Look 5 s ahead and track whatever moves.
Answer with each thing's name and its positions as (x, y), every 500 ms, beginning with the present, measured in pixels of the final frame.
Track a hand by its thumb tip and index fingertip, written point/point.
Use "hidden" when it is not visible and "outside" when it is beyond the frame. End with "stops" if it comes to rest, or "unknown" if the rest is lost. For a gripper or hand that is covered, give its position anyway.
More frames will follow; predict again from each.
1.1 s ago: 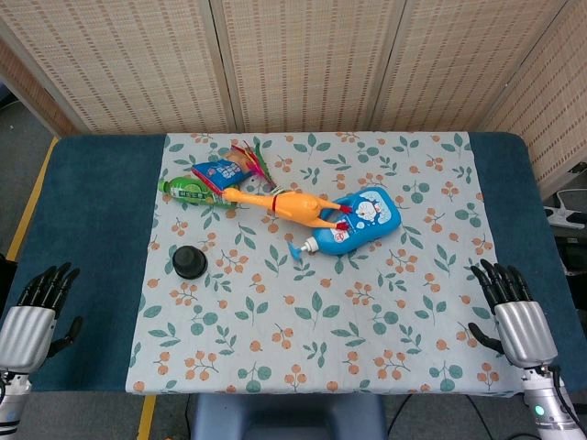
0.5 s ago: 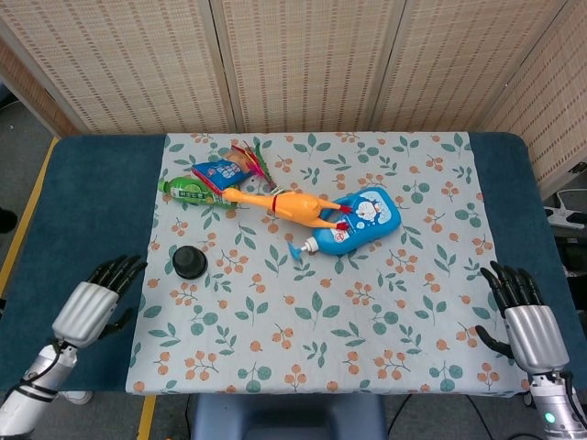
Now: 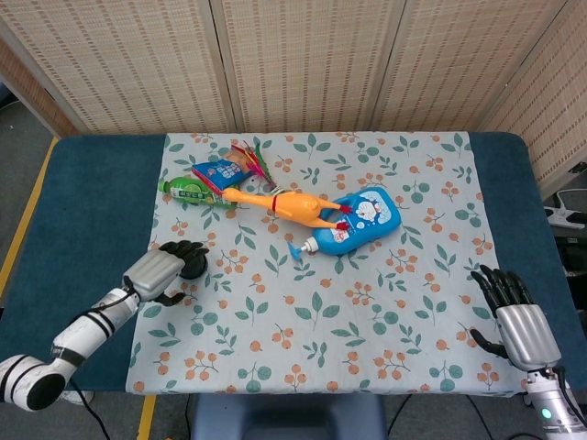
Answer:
black dice cup lid: (189, 261) (189, 261) (189, 261) (189, 261) (190, 263) (189, 267) (189, 268) (187, 267) (182, 261) (177, 252) (180, 252)
black dice cup base with dice: (191, 264) (191, 264) (191, 264) (191, 264) (191, 264) (190, 269) (190, 270) (188, 269) (184, 263) (179, 255) (182, 255)
left robot hand: (183, 294)/(208, 250) (198, 284)/(223, 243) (188, 284)/(210, 245) (182, 283)/(202, 245) (184, 283)/(205, 247) (181, 283)/(202, 251) (180, 284)/(202, 253) (177, 285)/(199, 252) (171, 281)/(192, 245) (166, 274)/(185, 236) (170, 273)/(189, 235)
right robot hand: (471, 330)/(471, 272) (476, 330)/(479, 269) (475, 333)/(476, 273) (479, 333)/(482, 272) (478, 334)/(480, 273) (478, 334)/(479, 274) (478, 335)/(479, 275) (476, 338)/(476, 277) (471, 342)/(469, 281) (465, 346)/(460, 285) (463, 346)/(459, 286)

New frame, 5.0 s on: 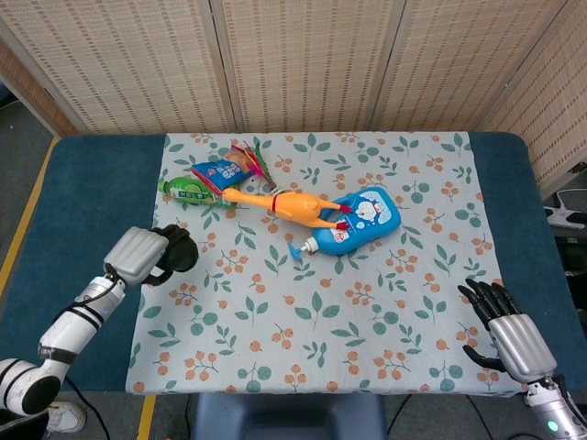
black dice cup lid: (180, 252) (173, 253) (193, 273) (183, 286) (180, 293) (184, 294) (192, 296) stops
black dice cup base with dice: (182, 255) (175, 256) (195, 276) (184, 288) (182, 295) (183, 296) (183, 296) (183, 296) hidden hidden hidden
left robot hand: (170, 273)/(189, 235) (163, 274)/(182, 236) (182, 293)/(204, 255) (171, 306)/(194, 270) (170, 312)/(194, 277) (176, 314)/(205, 273) (176, 314)/(206, 270) (180, 314)/(208, 273) (196, 324)/(228, 283) (191, 318)/(220, 275) (194, 316)/(217, 283)
right robot hand: (463, 346)/(459, 286) (461, 348)/(455, 289) (457, 352)/(447, 293) (453, 354)/(442, 295) (453, 354)/(442, 294) (455, 354)/(445, 294) (456, 355)/(446, 296) (456, 357)/(446, 297) stops

